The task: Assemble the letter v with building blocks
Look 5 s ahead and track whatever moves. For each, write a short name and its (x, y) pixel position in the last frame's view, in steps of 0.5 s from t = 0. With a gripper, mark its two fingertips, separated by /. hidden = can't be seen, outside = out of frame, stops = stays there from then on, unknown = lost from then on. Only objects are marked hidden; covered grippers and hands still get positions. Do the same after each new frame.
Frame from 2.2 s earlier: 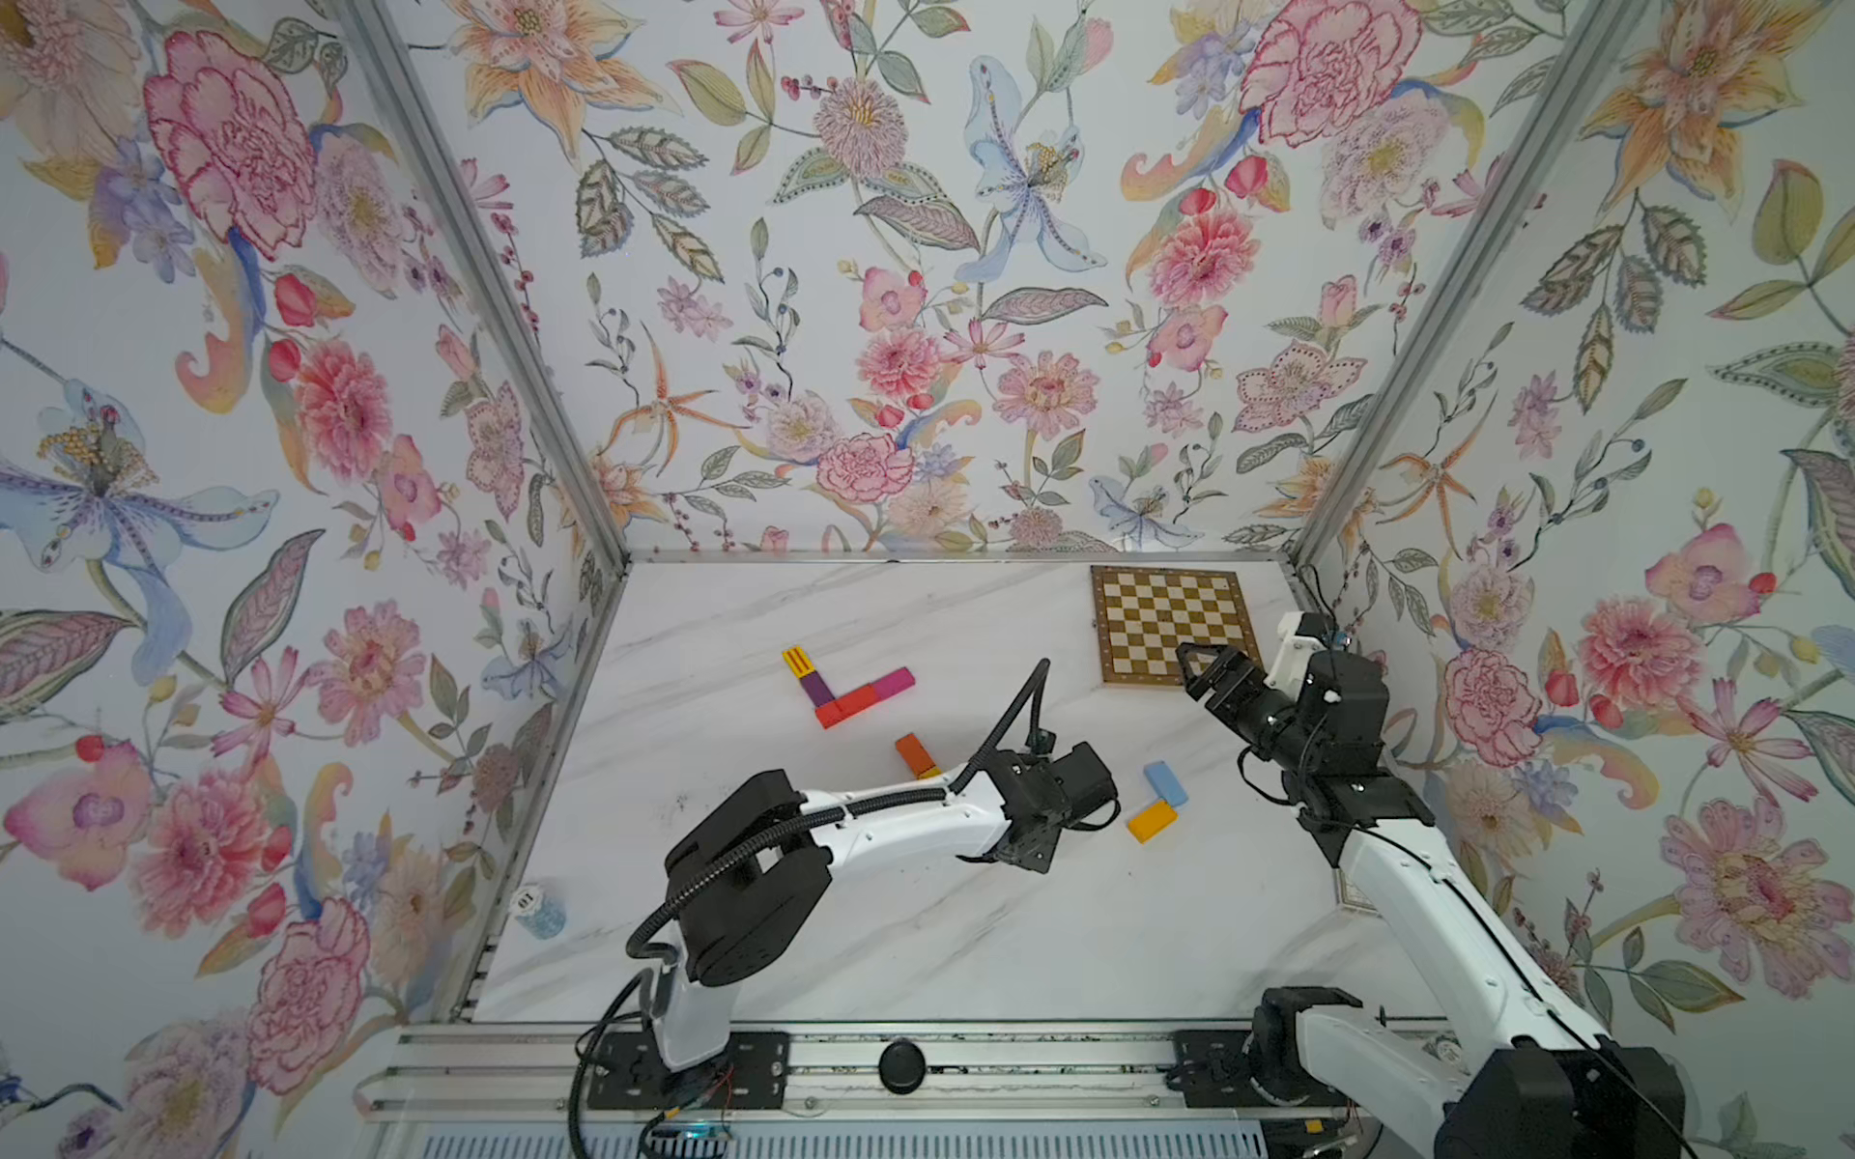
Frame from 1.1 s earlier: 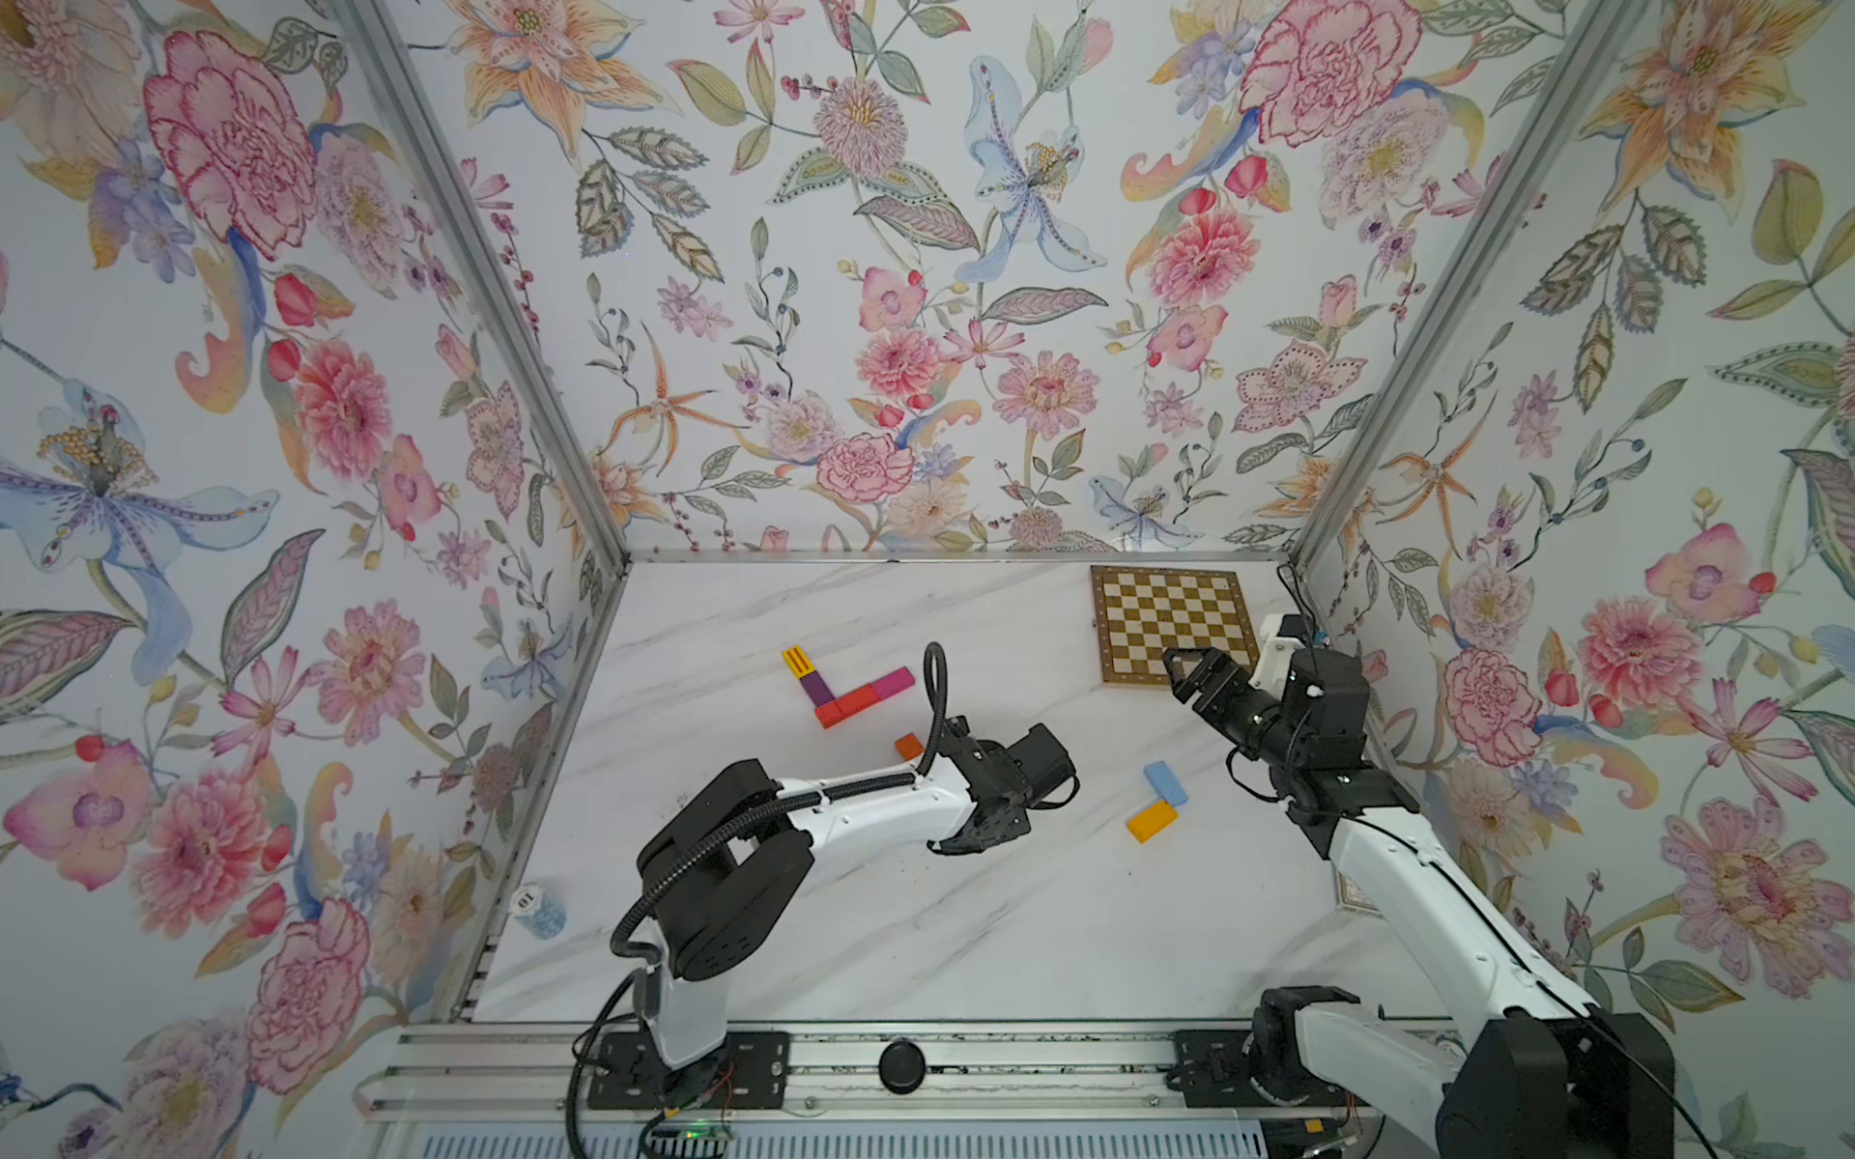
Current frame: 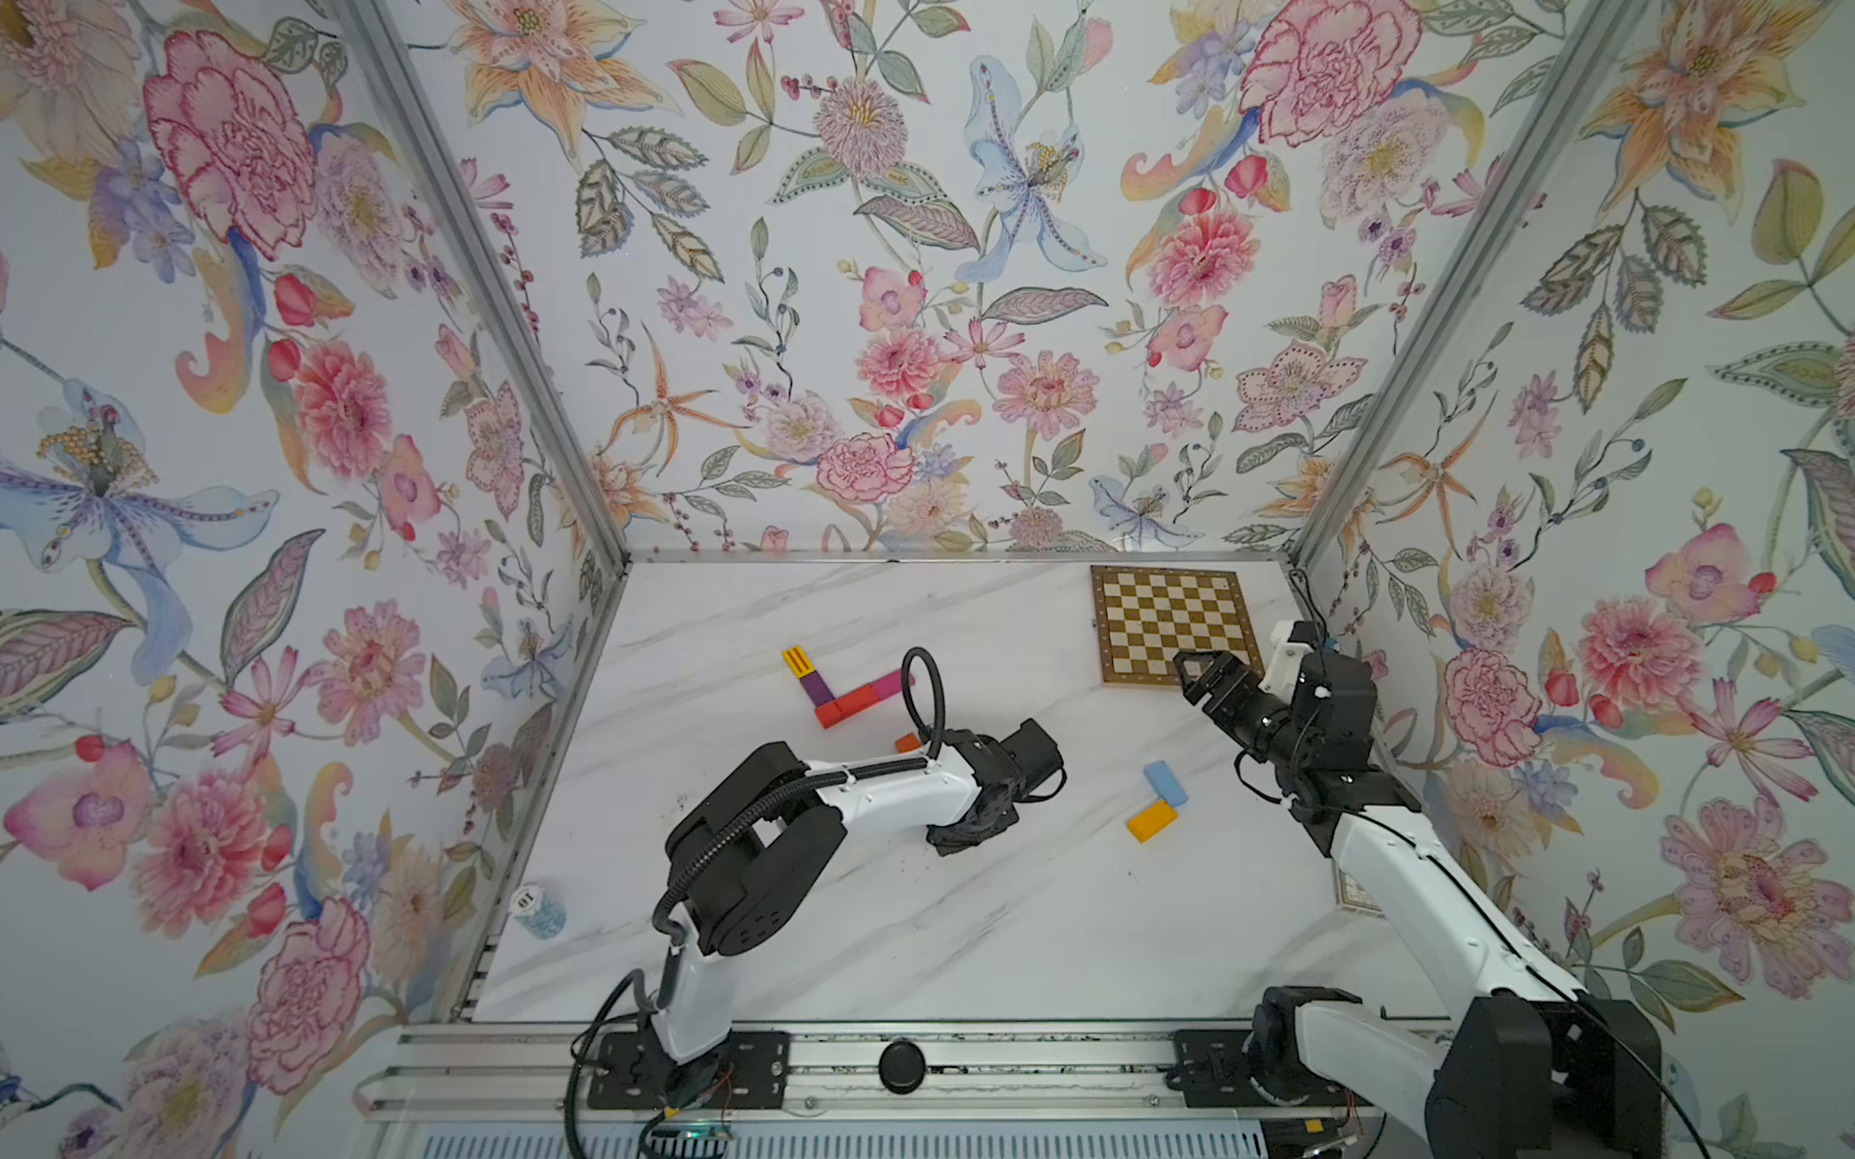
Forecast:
robot's left gripper: (953, 828)/(972, 819) (945, 832)/(987, 811) (937, 796)/(987, 768) (862, 725)/(895, 706) (844, 715)/(875, 701) (866, 735)/(893, 726) (862, 732)/(888, 723) stops
robot's right gripper: (1179, 657)/(1213, 688) (1179, 658)/(1212, 688) (1174, 663)/(1208, 694) (1070, 701)/(1096, 712) (1024, 807)/(1025, 808) (1015, 842)/(1016, 842) (999, 845)/(1000, 845) (981, 856)/(982, 856) (975, 851)/(975, 851) (979, 837)/(980, 837) (975, 830)/(975, 830)

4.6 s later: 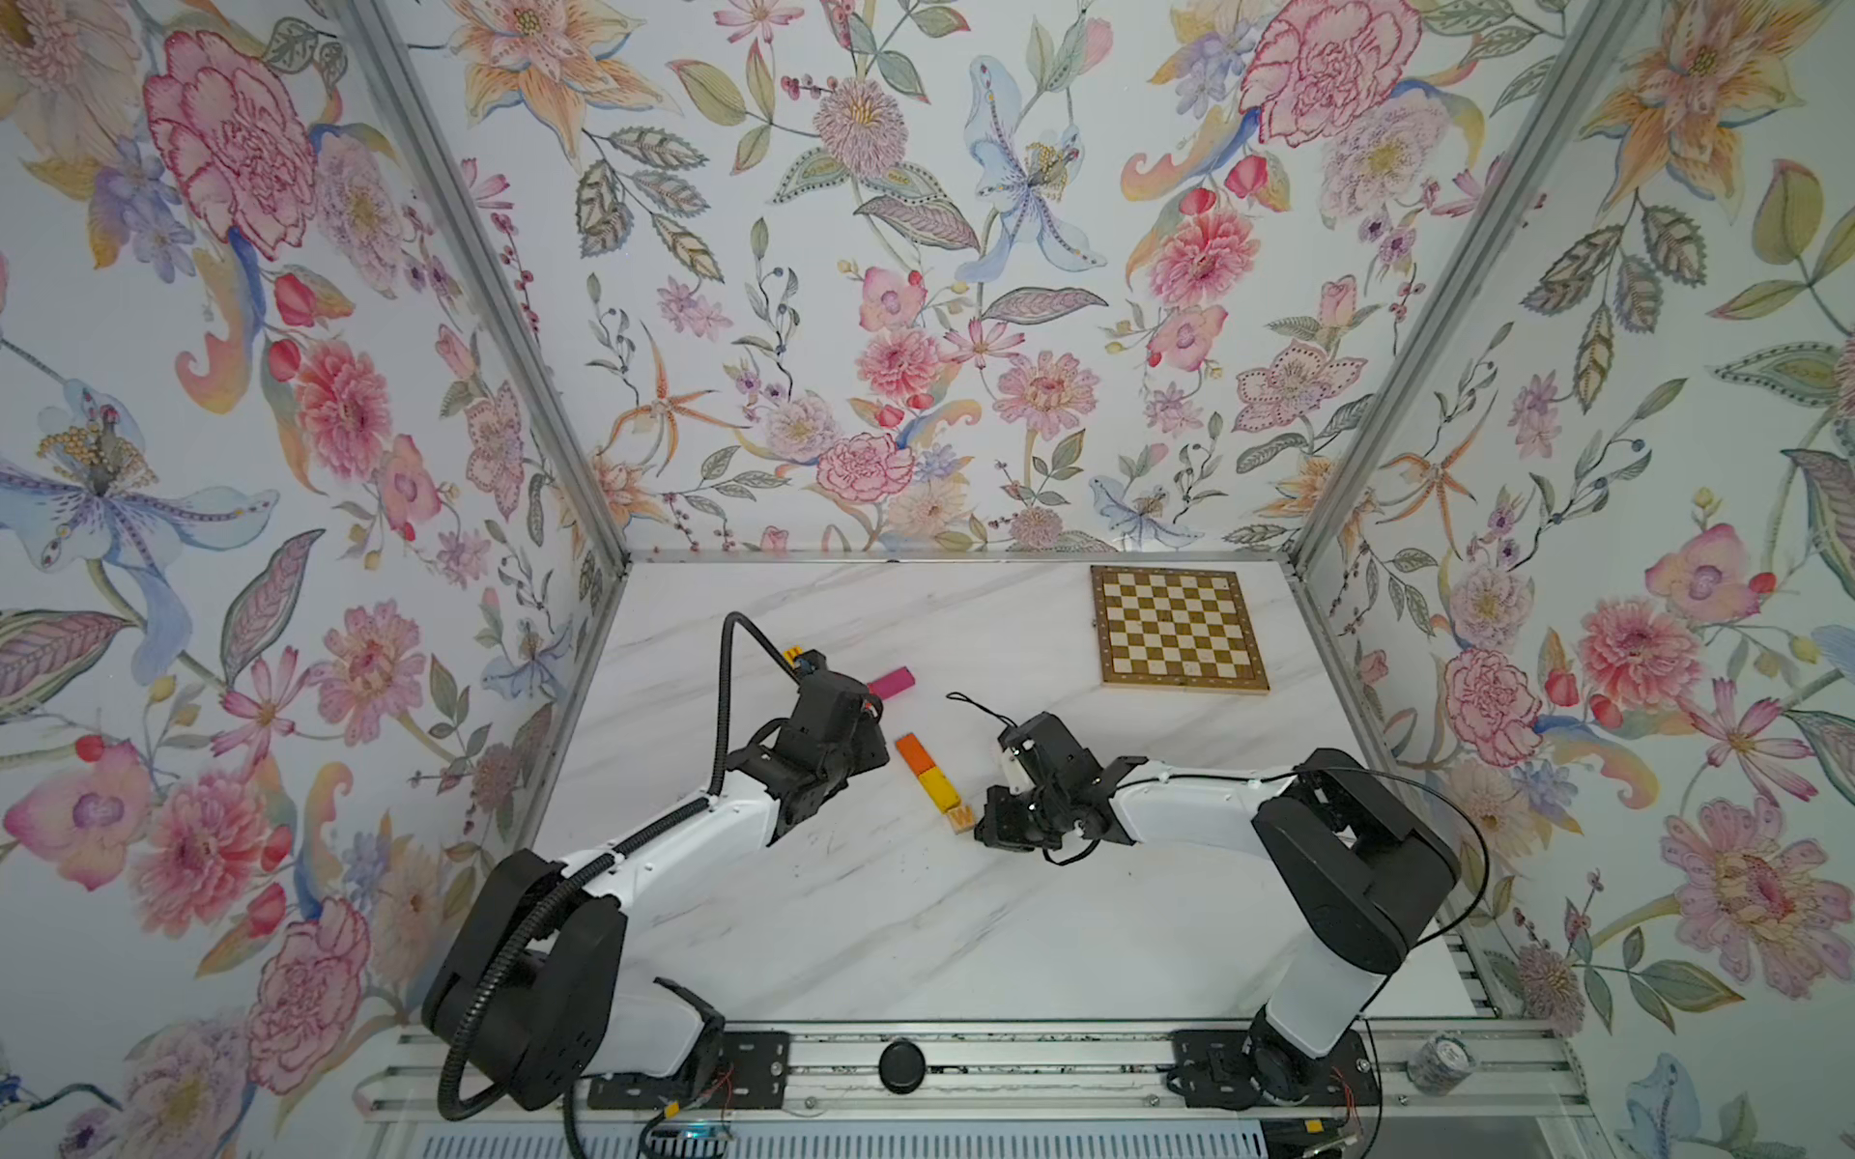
robot's left gripper: (852, 736)/(877, 727) (852, 736)/(877, 727) (851, 738)/(877, 729) (852, 738)/(877, 730) (852, 738)/(877, 730) (852, 739)/(877, 731) (860, 732)/(885, 724) (933, 666)/(958, 663) (1066, 696)/(1093, 707) (1140, 761)/(1164, 786) (1138, 793)/(1162, 827)
robot's right gripper: (977, 835)/(978, 835) (974, 829)/(975, 829) (973, 828)/(974, 828) (969, 824)/(970, 824) (968, 820)/(969, 820) (965, 809)/(965, 809) (988, 807)/(989, 807) (1098, 785)/(1099, 786) (1198, 782)/(1204, 787) (1223, 799)/(1231, 808) (1230, 803)/(1240, 814)

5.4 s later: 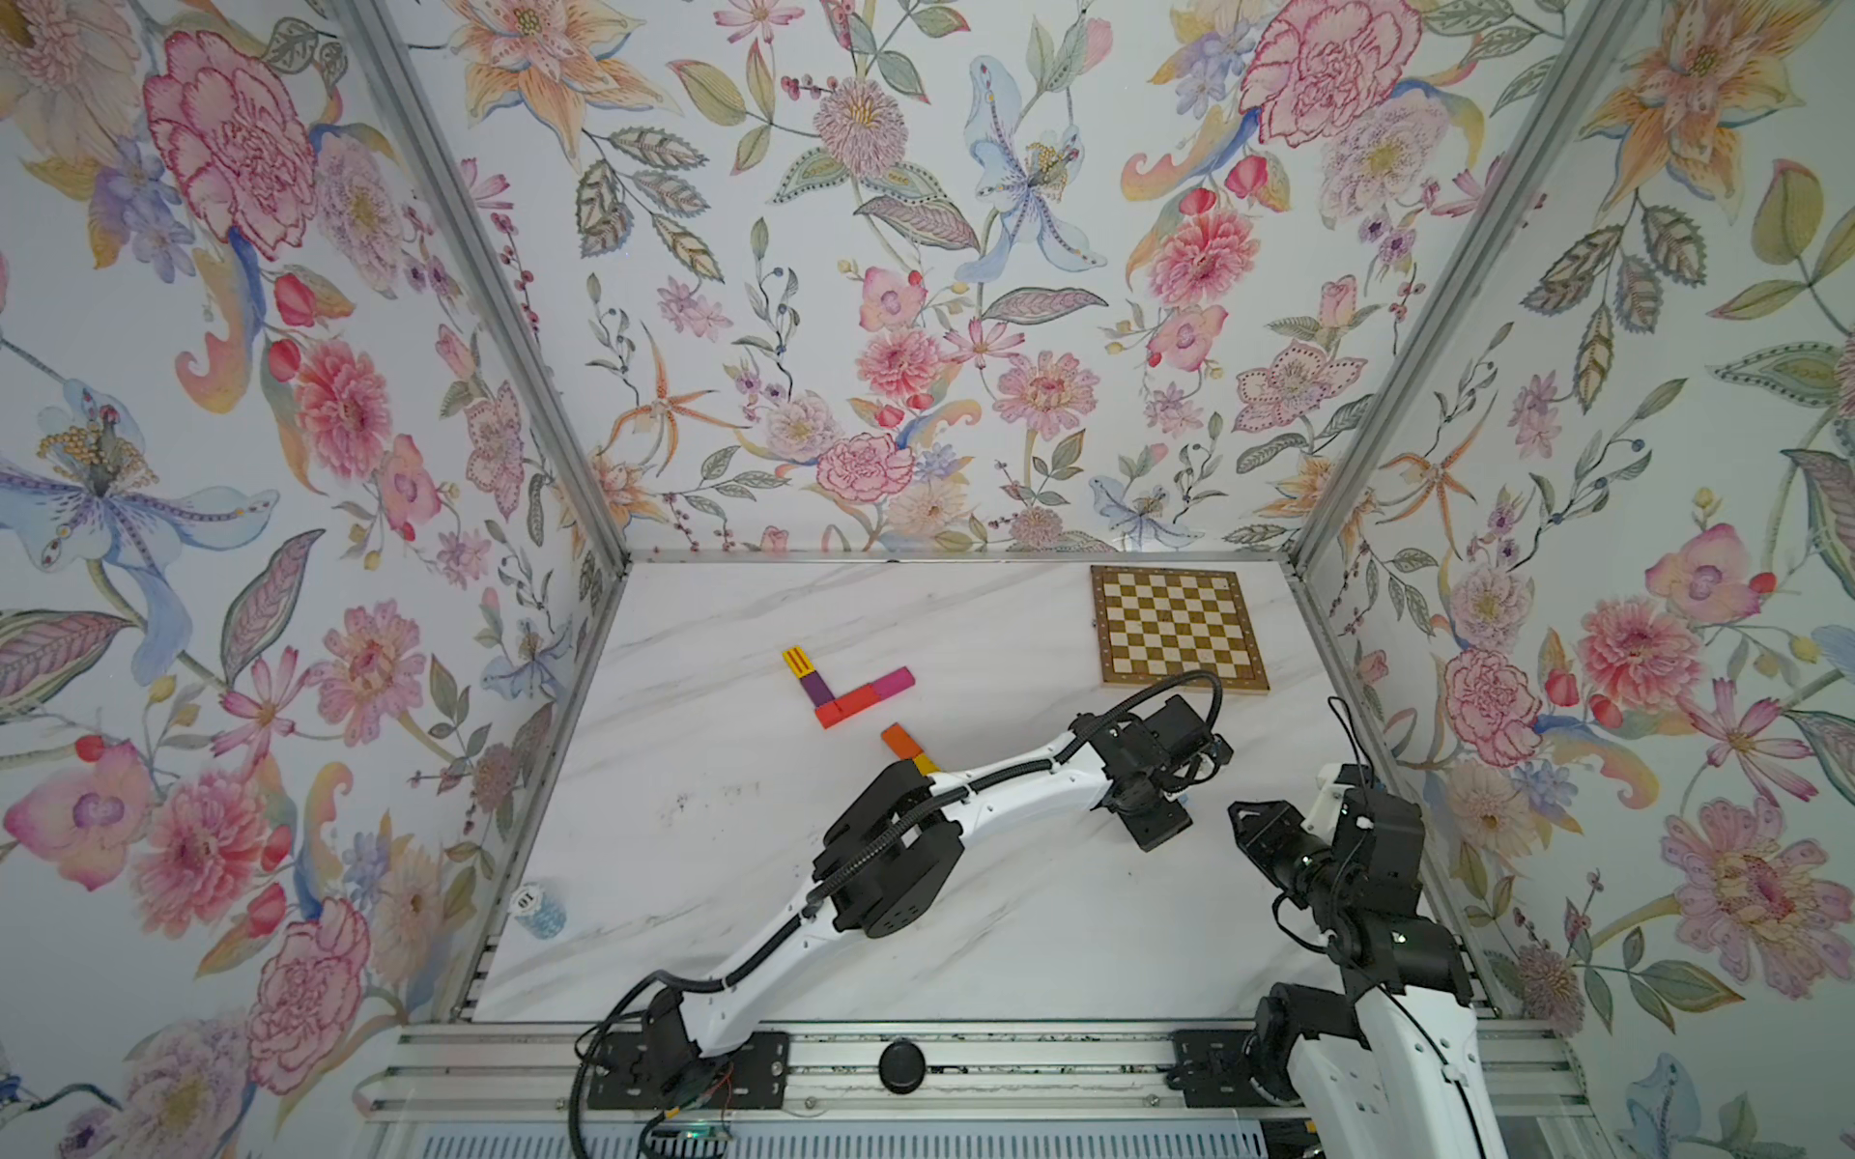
amber block: hidden hidden hidden (1139, 800) (1079, 777) hidden hidden hidden hidden hidden hidden
robot's left gripper: (1148, 800)/(1171, 835) (1146, 809)/(1160, 829) (1133, 814)/(1146, 832) (1140, 785)/(1154, 805) (1066, 772)/(1081, 788) (1017, 754)/(1030, 770) (994, 759)/(1008, 774) (981, 763)/(994, 778) (980, 762)/(993, 777) (977, 759)/(992, 776) (965, 747)/(995, 777)
robot's right gripper: (1232, 808)/(1242, 819) (1232, 815)/(1243, 827) (1230, 820)/(1240, 831) (1218, 818)/(1227, 829) (1167, 807)/(1178, 817) (1150, 789)/(1162, 800) (1136, 788)/(1147, 798) (1128, 789)/(1140, 798) (1118, 796)/(1131, 806) stops

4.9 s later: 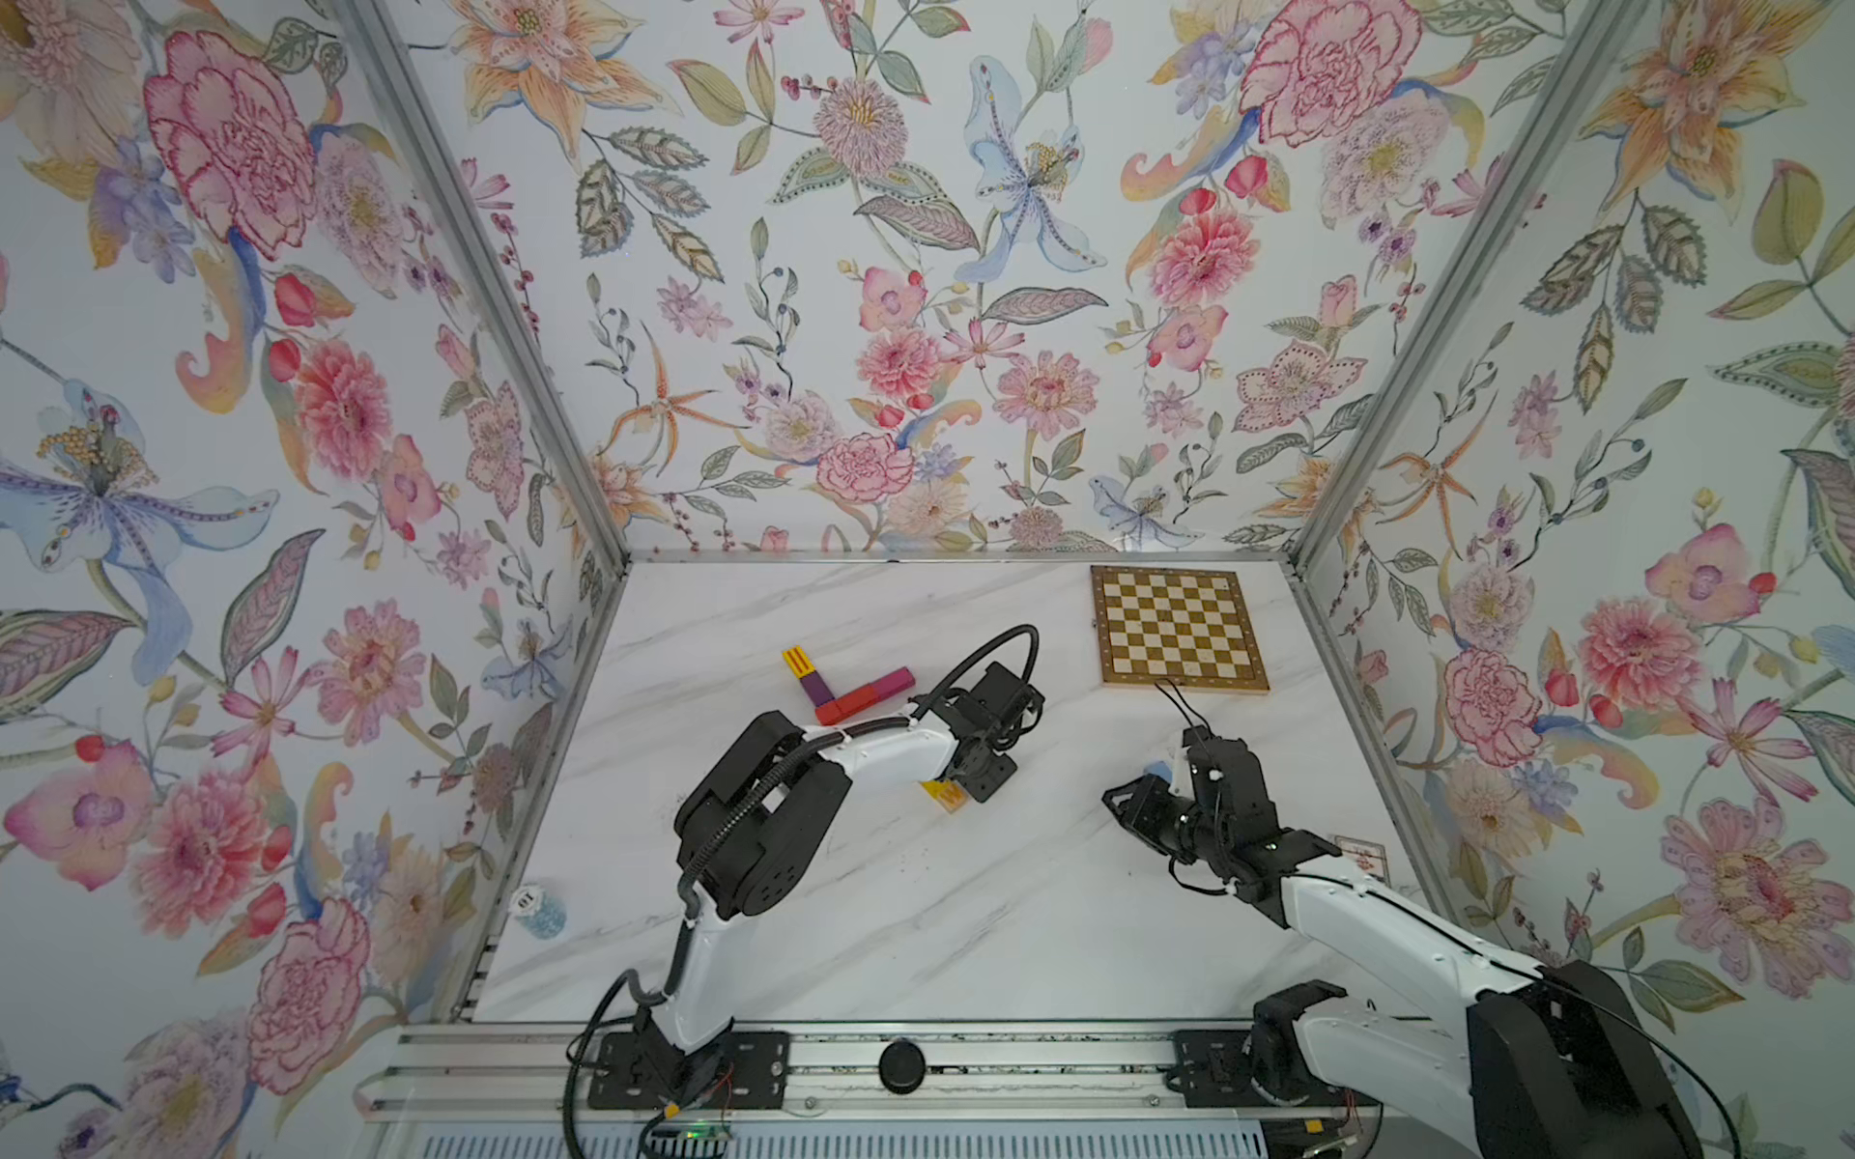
robot's left gripper: (968, 751)/(992, 776) (967, 716)/(1001, 749) (884, 668)/(930, 680) (838, 718)/(881, 717) (834, 729)/(876, 726) stops
robot's right gripper: (1105, 797)/(1118, 806) (1098, 775)/(1121, 791) (1043, 724)/(1077, 741) (974, 731)/(1010, 740) (963, 744)/(999, 751) (965, 749)/(996, 755) stops

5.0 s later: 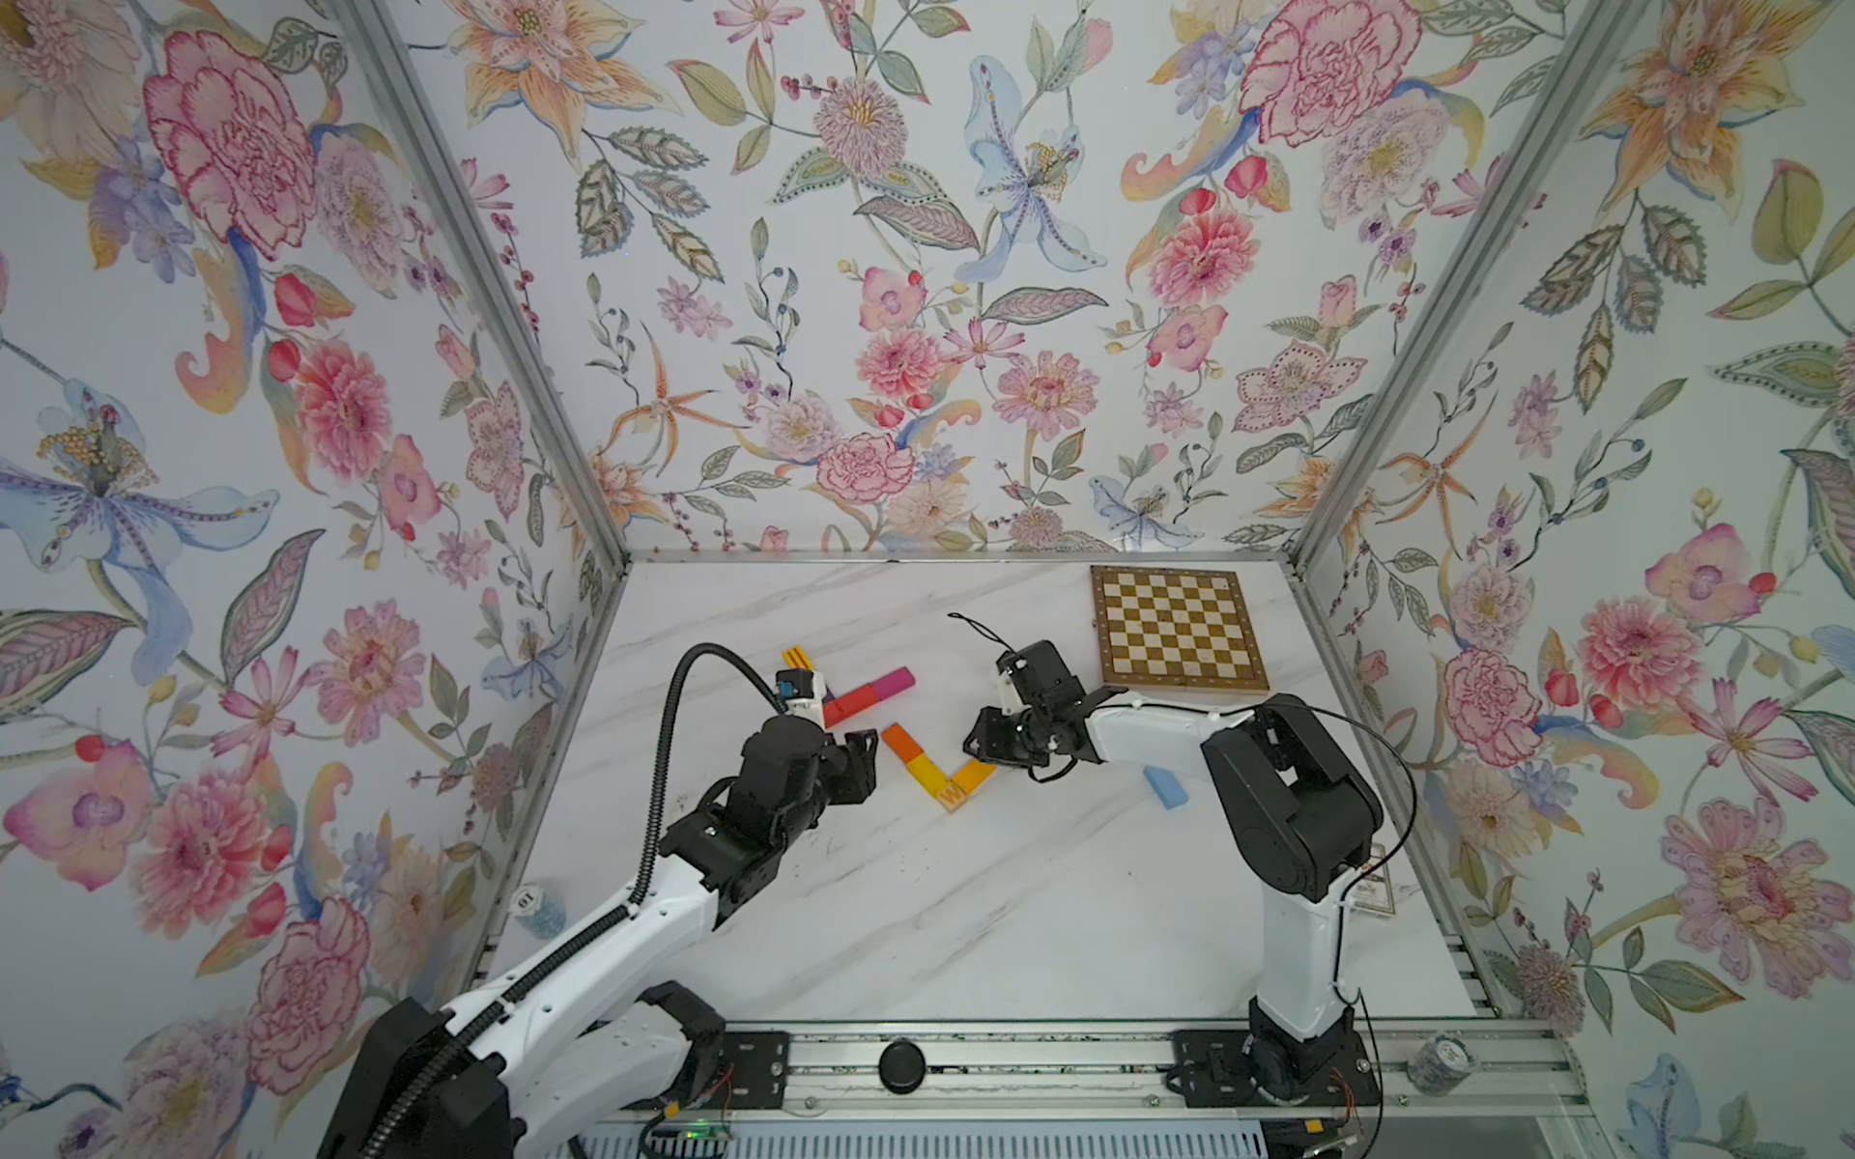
robot's right gripper: (965, 748)/(982, 751) (966, 749)/(980, 751) (959, 742)/(988, 747) (990, 749)/(1027, 756) (970, 819)/(979, 819) (966, 838)/(972, 838) (970, 833)/(973, 833) (963, 818)/(965, 819) (960, 814)/(962, 815) (956, 812)/(959, 813) (976, 827)/(980, 828)

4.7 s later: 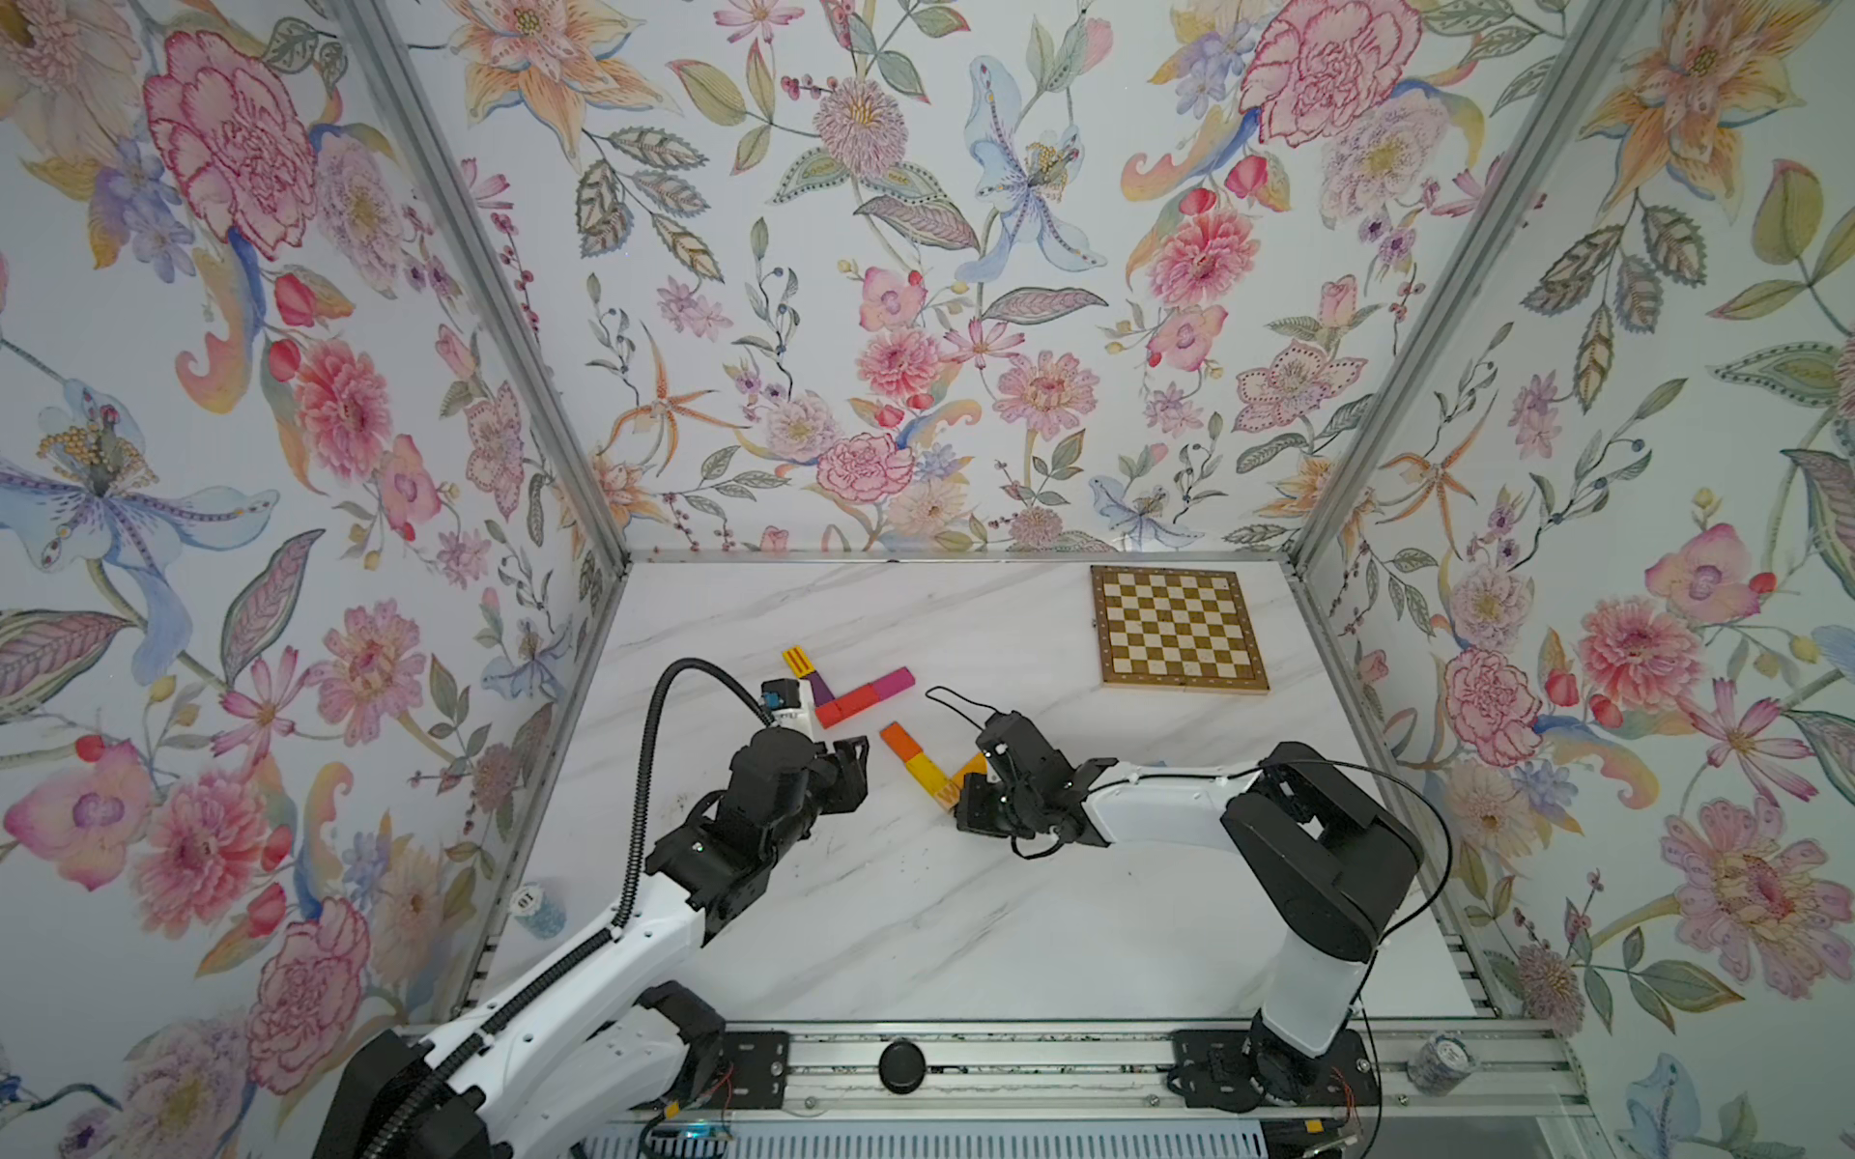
robot's left gripper: (826, 747)/(865, 742) (832, 735)/(871, 731) (874, 669)/(911, 666) stops
robot's right gripper: (957, 813)/(959, 813) (990, 809)/(995, 811) (1003, 741)/(1021, 750) (970, 742)/(998, 756) stops

